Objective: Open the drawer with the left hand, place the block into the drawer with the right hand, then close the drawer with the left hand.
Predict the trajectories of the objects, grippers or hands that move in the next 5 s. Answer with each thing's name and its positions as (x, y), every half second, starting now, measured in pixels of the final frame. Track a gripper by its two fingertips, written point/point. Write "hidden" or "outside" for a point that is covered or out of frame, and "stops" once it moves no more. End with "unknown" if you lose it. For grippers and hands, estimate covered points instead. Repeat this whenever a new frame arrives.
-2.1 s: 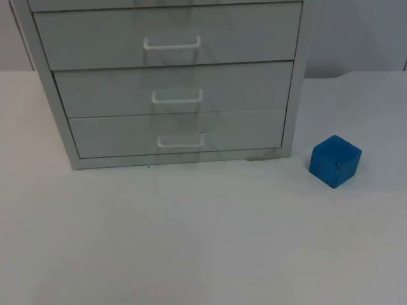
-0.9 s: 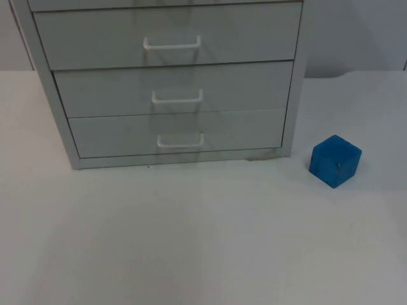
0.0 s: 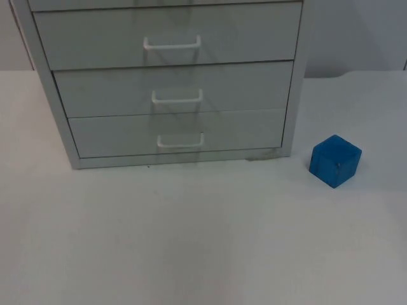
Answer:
grey drawer with white handle: (178, 133) (178, 133) (178, 133) (178, 133) (178, 133) (178, 133) (178, 133) (178, 133) (180, 151) (183, 173) (184, 179)
robot's left gripper: outside (100, 91)/(124, 102) (171, 152)/(186, 194) (183, 160)/(186, 200) (204, 145)/(204, 181) (187, 142)/(188, 174) (181, 141)/(182, 170) (177, 156)/(177, 163) (179, 183)/(179, 187) (187, 239)/(187, 243) (187, 250)/(187, 254)

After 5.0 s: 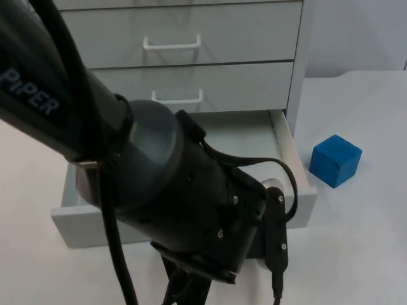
robot's left gripper: (187, 250)/(187, 254) (195, 245)/(195, 275) (196, 226)/(195, 274) (205, 135)/(221, 187) (79, 70)/(117, 99) outside outside outside outside outside outside

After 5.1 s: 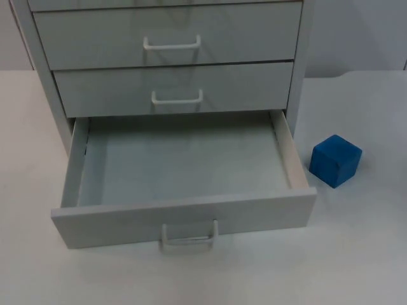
blue block: (335, 161) (335, 161) (335, 161) (345, 129) (357, 90) (323, 75) (282, 94) (253, 134) (231, 169) stops
robot's right gripper: outside (350, 145)/(390, 123) (326, 174)/(361, 150) (332, 173)/(352, 160) (357, 97)/(384, 87) (327, 71)/(360, 63) (270, 98)/(305, 92) (236, 163)/(267, 159) (221, 177)/(250, 172) (224, 162)/(271, 154) (229, 135)/(284, 118)

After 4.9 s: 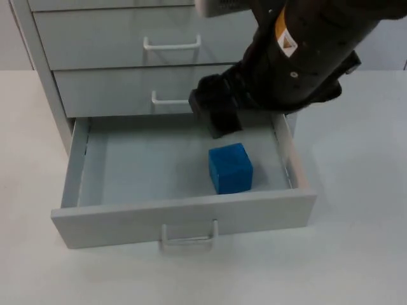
robot's left gripper: outside outside outside outside outside outside outside outside outside (78, 85)/(78, 85) (189, 182)/(189, 182)
robot's right gripper: (222, 127)/(277, 111) (287, 162)/(342, 141) outside outside outside outside outside outside outside outside outside

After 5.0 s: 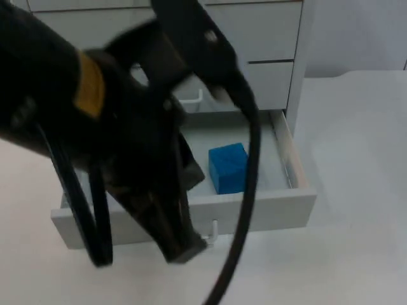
grey drawer with white handle: (184, 179) (184, 179) (184, 179) (183, 176) (179, 163) (178, 146) (178, 136) stops
blue block: (231, 168) (231, 168) (231, 168) (229, 166) (223, 152) (221, 127) hidden hidden hidden hidden hidden
robot's left gripper: (189, 182)/(189, 182) (190, 243)/(190, 243) (185, 238)/(185, 238) (165, 224)/(165, 224) (153, 183)/(153, 183) (147, 154)/(147, 154) (150, 142)/(150, 142) (142, 142)/(142, 142) (146, 147)/(146, 147) (142, 84)/(142, 84) (33, 53)/(33, 53)

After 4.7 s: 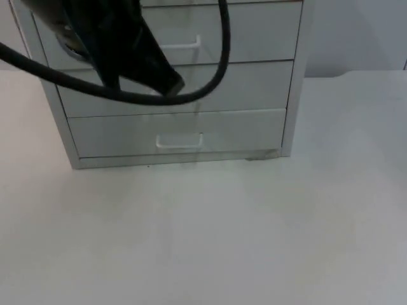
robot's left gripper: (128, 67)/(128, 67) outside outside outside outside outside outside outside outside stops

